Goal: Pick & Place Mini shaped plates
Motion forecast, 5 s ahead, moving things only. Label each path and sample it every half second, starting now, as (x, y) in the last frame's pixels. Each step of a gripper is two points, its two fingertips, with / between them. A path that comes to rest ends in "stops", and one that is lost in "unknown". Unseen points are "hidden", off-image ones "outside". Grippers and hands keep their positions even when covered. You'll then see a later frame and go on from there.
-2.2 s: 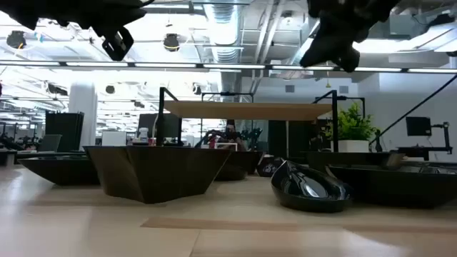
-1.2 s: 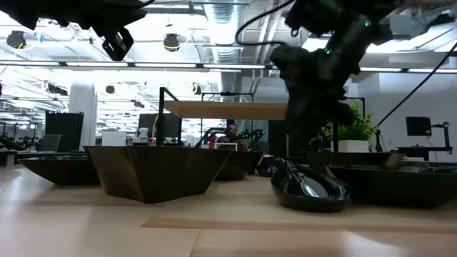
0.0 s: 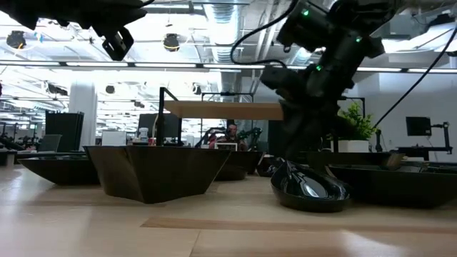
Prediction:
mini black dish: (273, 167) (273, 167) (273, 167) (273, 167) (273, 167) (273, 167) (273, 167) (273, 167) (276, 163) (283, 165) (289, 165)
black faceted bowl: (353, 167) (353, 167) (353, 167) (353, 167) (353, 167) (353, 167) (353, 167) (353, 167) (361, 167) (372, 167) (381, 168)
robot's right gripper: (279, 153)/(285, 157) (278, 153)/(285, 156) (275, 151)/(288, 158) (276, 155)/(289, 162) (278, 164)/(292, 170) (280, 164)/(290, 169) (281, 165)/(289, 168) (283, 165)/(289, 168) (285, 166)/(286, 167) (287, 167)/(287, 167) (291, 169)/(291, 169)

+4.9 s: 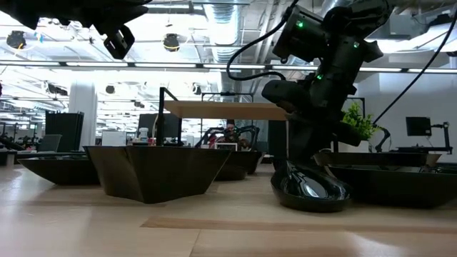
mini black dish: (288, 166) (294, 159) (293, 130) (290, 96) hidden hidden hidden hidden hidden hidden hidden
robot's right gripper: (291, 169)/(291, 169) (297, 159)/(297, 159) (293, 131)/(293, 131) (292, 102)/(292, 102) (292, 71)/(292, 71) (299, 83)/(299, 83) (298, 106)/(298, 106) (300, 107)/(300, 107) (300, 107)/(300, 107) (300, 107)/(304, 108) (301, 85)/(304, 86)

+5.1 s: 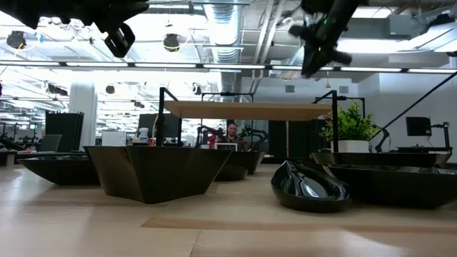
robot's left gripper: (146, 6)/outside (146, 6)/outside (146, 6)/outside (147, 7)/(144, 0) (161, 30)/(159, 24) (161, 43)/(158, 37) (159, 47)/(156, 41) stops
robot's right gripper: (301, 75)/(304, 77) (301, 19)/(303, 23) (298, 10)/(297, 15) (331, 1)/(327, 8) (328, 54)/(325, 60) (318, 80)/(314, 84) (301, 118)/(296, 120) (312, 152)/(305, 152) (320, 160)/(312, 160) (332, 160)/(325, 160) (337, 161)/(329, 160)

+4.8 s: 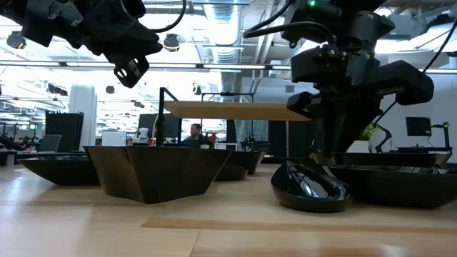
black faceted bowl: (387, 168) (394, 168) (401, 168) stops
robot's right gripper: (334, 161)/(326, 160) (348, 162)/(339, 161) (364, 164)/(354, 163) (333, 143)/(325, 142) (308, 136)/(302, 135) (303, 135)/(297, 134) (309, 147)/(302, 146) (321, 159)/(314, 160) (318, 170)/(311, 169) stops

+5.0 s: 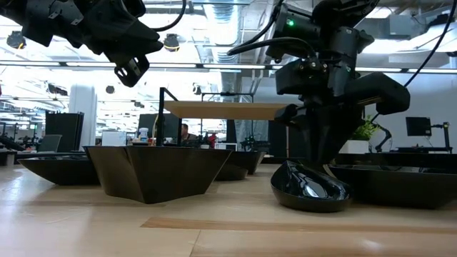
mini black pointed plate: (323, 176) (323, 176) (322, 175) (320, 173) (312, 159) (302, 118) (285, 58) (295, 56) (299, 86) (300, 98) (301, 105)
robot's right gripper: (319, 171)/(312, 171) (328, 179)/(321, 178) (323, 178)/(318, 177) (321, 177)/(320, 177) (311, 164)/(310, 164) (305, 132)/(305, 132) (289, 64)/(288, 64) (299, 59)/(299, 59) (303, 94)/(303, 94) (305, 104)/(305, 104) (305, 104)/(307, 105)

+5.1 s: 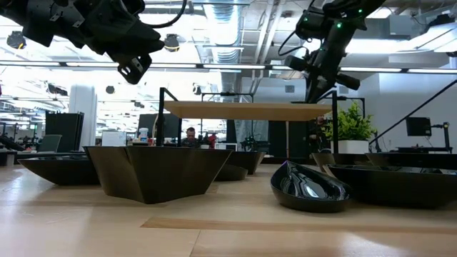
glossy black teardrop plate: (311, 188) (311, 188) (311, 188) (311, 188) (311, 188) (311, 188) (311, 188) (311, 188) (311, 188) (317, 189) (328, 191)
large black oval bowl: (396, 186) (396, 186) (396, 186) (396, 186) (396, 186) (396, 186) (396, 186) (396, 186) (408, 188) (410, 188) (412, 188)
robot's left gripper: (161, 44)/(158, 38) (161, 44)/(158, 38) (165, 61)/(161, 54) (166, 62)/(163, 55) (158, 54)/(152, 47) (157, 53)/(151, 46) (160, 55)/(154, 48) stops
robot's right gripper: (305, 104)/(307, 105) (299, 82)/(303, 84) (300, 9)/(301, 14) (285, 44)/(285, 50) (281, 107)/(284, 115) (293, 138)/(296, 144) (292, 145)/(298, 159) (295, 165)/(298, 174) (298, 177)/(301, 186) (299, 179)/(301, 184) (307, 180)/(307, 181)

